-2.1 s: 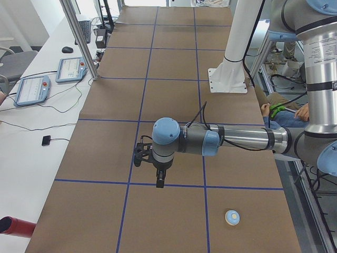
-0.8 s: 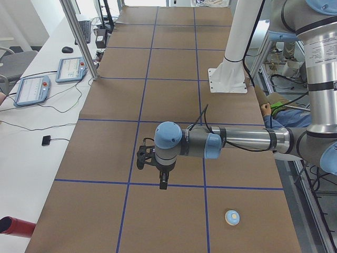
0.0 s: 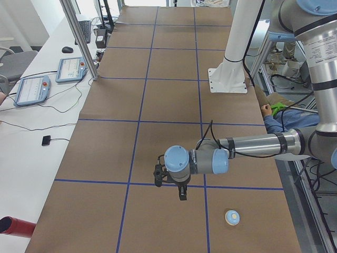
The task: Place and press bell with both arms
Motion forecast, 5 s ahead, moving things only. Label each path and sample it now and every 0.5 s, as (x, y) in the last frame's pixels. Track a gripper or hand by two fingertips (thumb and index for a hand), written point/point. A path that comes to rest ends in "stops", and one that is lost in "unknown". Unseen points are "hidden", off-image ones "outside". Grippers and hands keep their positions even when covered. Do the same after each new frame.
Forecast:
human hand on the left: (270, 106)/(265, 105) (272, 106)/(268, 106) (275, 107)/(270, 107) (277, 109)/(272, 109) stops
robot's left gripper: (184, 195)/(184, 176) (214, 214)/(208, 195) (232, 227)/(224, 207) (234, 226)/(226, 207) (239, 227)/(229, 208) (239, 226)/(229, 207) (234, 227)/(224, 209) (230, 224)/(222, 205) (234, 223)/(227, 205) (237, 226)/(230, 206) (235, 226)/(228, 207)

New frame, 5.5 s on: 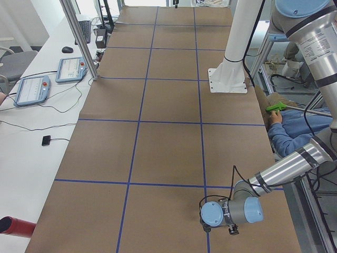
small blue and white bell: hidden hidden hidden hidden hidden (204, 174) (177, 139) (164, 115) (164, 99) (163, 83) (162, 75)
robot's left gripper: (236, 226)/(229, 207) (236, 226)/(230, 207) (237, 225)/(231, 206) (236, 222)/(232, 208) (227, 206)/(224, 193) (206, 181)/(204, 168) (174, 145)/(173, 135) (161, 106)/(161, 97) (158, 80)/(158, 73) (163, 78)/(163, 72) (164, 79)/(163, 74)

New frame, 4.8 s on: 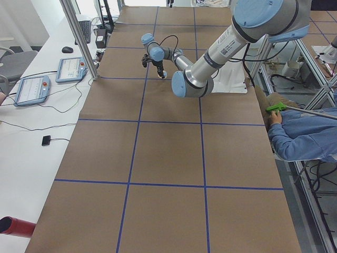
robot's left gripper: (164, 78)/(164, 73) (164, 80)/(163, 74) (162, 79)/(162, 71) (155, 77)/(155, 68) (154, 95)/(155, 85) (155, 106)/(156, 95) stops
robot's right gripper: (171, 8)/(169, 5) (171, 9)/(169, 5) (167, 11)/(165, 7) (158, 24)/(157, 20) (158, 51)/(159, 47) (160, 68)/(161, 66) (159, 74)/(159, 74) (160, 76)/(160, 76) (161, 76)/(161, 76) (161, 73)/(161, 73) (161, 58)/(161, 58)

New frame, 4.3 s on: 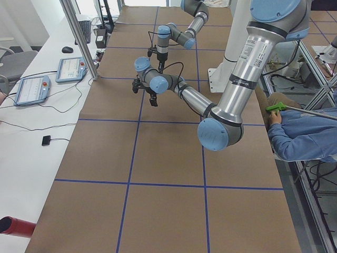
robot's left gripper: (156, 106)/(157, 95) (156, 106)/(157, 94) (155, 112)/(157, 100) (152, 135)/(156, 121) (151, 169)/(157, 152) (152, 185)/(158, 167) (150, 183)/(156, 165) (150, 183)/(155, 164) (151, 181)/(156, 162) (150, 179)/(156, 161) (150, 177)/(155, 159)
robot's right gripper: (162, 75)/(162, 75) (161, 64)/(161, 64) (162, 45)/(162, 45) (161, 24)/(160, 20) (165, 8)/(164, 4) (166, 6)/(165, 2) (165, 6)/(163, 1) (164, 7)/(162, 2) stops

